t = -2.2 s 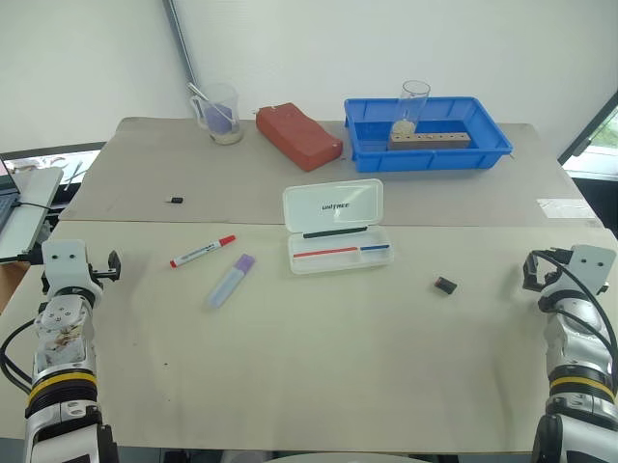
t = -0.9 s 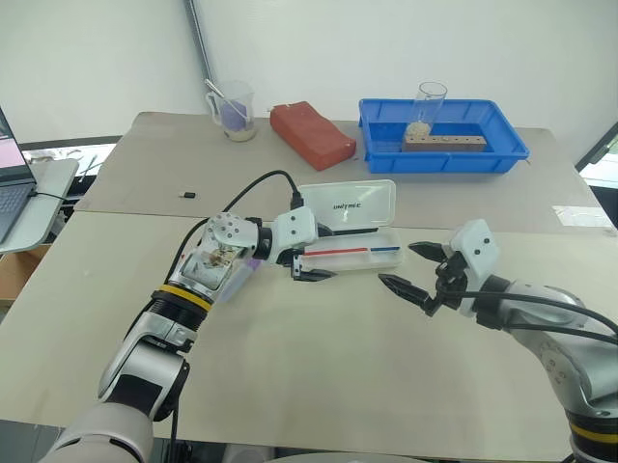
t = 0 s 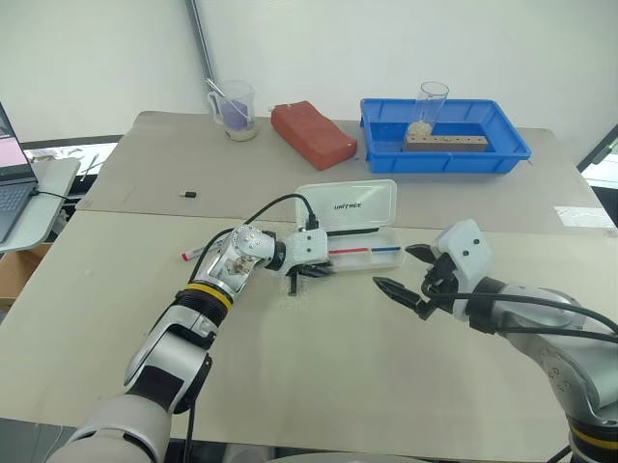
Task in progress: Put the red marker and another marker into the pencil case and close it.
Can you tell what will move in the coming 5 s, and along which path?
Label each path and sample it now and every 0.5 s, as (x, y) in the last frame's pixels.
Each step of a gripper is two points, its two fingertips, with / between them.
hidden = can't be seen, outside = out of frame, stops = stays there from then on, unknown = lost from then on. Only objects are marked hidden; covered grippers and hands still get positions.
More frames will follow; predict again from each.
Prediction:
translucent white pencil case: (348, 227) (353, 248) (352, 270) (350, 285) (348, 285) stops
red-capped white marker: (214, 247) (215, 247) (216, 246) (216, 246) (216, 246) (216, 246) (212, 247) (214, 246) (217, 244) (212, 243) (218, 264)
left gripper: (335, 273)/(332, 262) (330, 285)/(328, 279) (323, 303)/(322, 297) (317, 316)/(316, 306) (311, 318)/(314, 289) (302, 307)/(306, 263) (255, 243)/(251, 215) (212, 220)/(200, 207) (227, 252)/(209, 231) (219, 247)/(211, 238) (224, 267)/(219, 257)
right gripper: (373, 278)/(405, 249) (373, 287)/(403, 256) (374, 298)/(402, 264) (379, 317)/(402, 281) (383, 325)/(405, 288) (384, 330)/(405, 291) (372, 315)/(391, 272) (333, 282)/(351, 234) (288, 250)/(308, 202) (292, 252)/(313, 205) (352, 294)/(371, 247)

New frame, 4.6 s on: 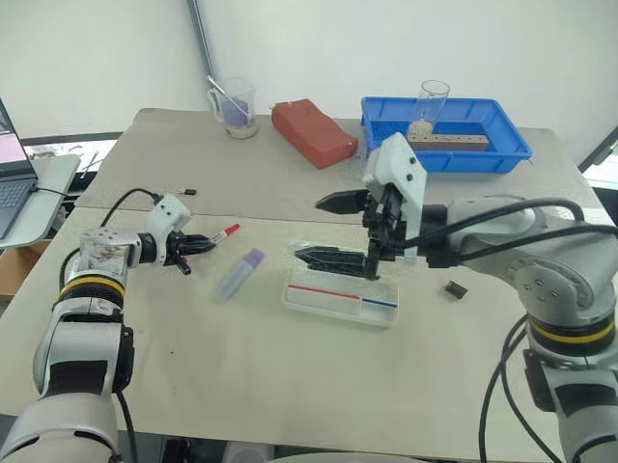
red-capped white marker: (211, 243) (220, 269) (294, 276) (324, 273) (332, 282) (333, 286) stops
purple highlighter marker: (240, 274) (238, 277) (238, 277) (238, 277) (238, 277) (239, 276) (239, 276) (253, 278) (288, 284) (323, 291) (327, 297)
left gripper: (216, 245)/(210, 239) (226, 273)/(221, 261) (297, 281)/(296, 270) (324, 277)/(324, 268) (323, 291)/(328, 253) (297, 291)/(292, 255) (265, 287)/(248, 262) (260, 284)/(249, 270) (291, 292)/(286, 276) (321, 299)/(323, 282) (325, 306)/(329, 281)
right gripper: (294, 253)/(315, 206) (367, 304)/(385, 257) (361, 317)/(387, 277) (359, 320)/(388, 284) (358, 316)/(387, 281) (344, 308)/(369, 269) (328, 299)/(348, 254) (328, 296)/(346, 249) (347, 304)/(368, 260) (367, 311)/(390, 271) (372, 312)/(396, 272)

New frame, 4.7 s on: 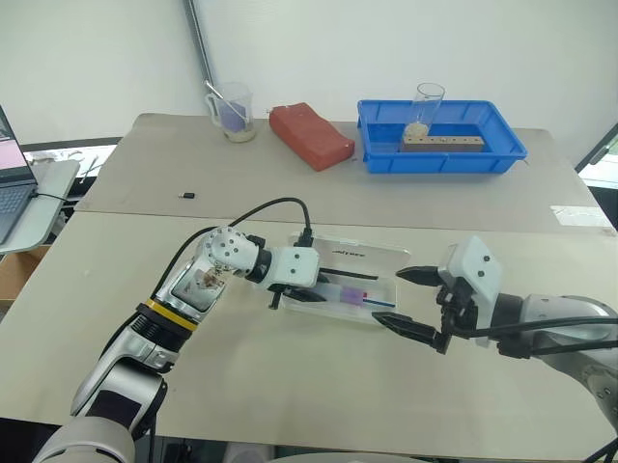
purple highlighter marker: (330, 292) (325, 301) (320, 310) stops
small black eraser: hidden hidden hidden hidden (456, 290) (458, 291) (454, 293) (393, 294) (387, 317) stops
left gripper: (327, 301)/(330, 283) (323, 310)/(328, 280) (319, 319)/(326, 277) (319, 302)/(325, 252) (320, 278)/(322, 222) (330, 296)/(336, 234) (326, 303)/(333, 240) (306, 328)/(317, 267) (306, 332)/(316, 270) (307, 325)/(317, 267) (308, 285)/(312, 251)
right gripper: (371, 313)/(395, 273) (372, 312)/(397, 272) (374, 310)/(400, 270) (407, 305)/(432, 269) (448, 298)/(473, 268) (450, 302)/(465, 276) (445, 296)/(450, 287) (386, 298)/(388, 287) (381, 322)/(381, 309) (381, 322)/(382, 298) (381, 300)/(393, 267)

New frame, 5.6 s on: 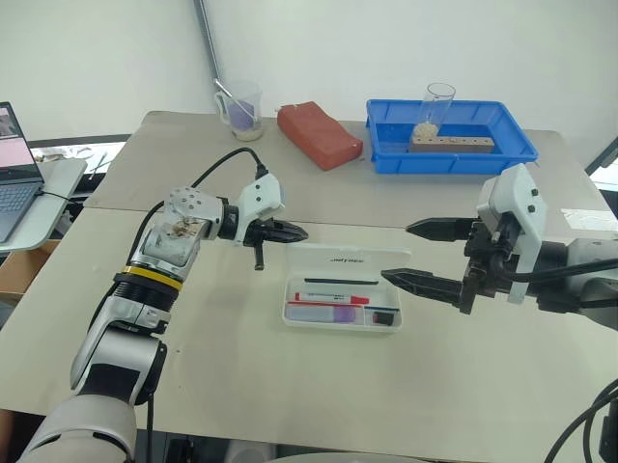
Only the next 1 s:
translucent white pencil case: (345, 287) (343, 300) (340, 304)
left gripper: (308, 237)/(306, 232) (313, 282)/(311, 277) (308, 285)/(309, 271)
right gripper: (380, 273)/(406, 229) (381, 287)/(405, 246) (386, 296)/(409, 256)

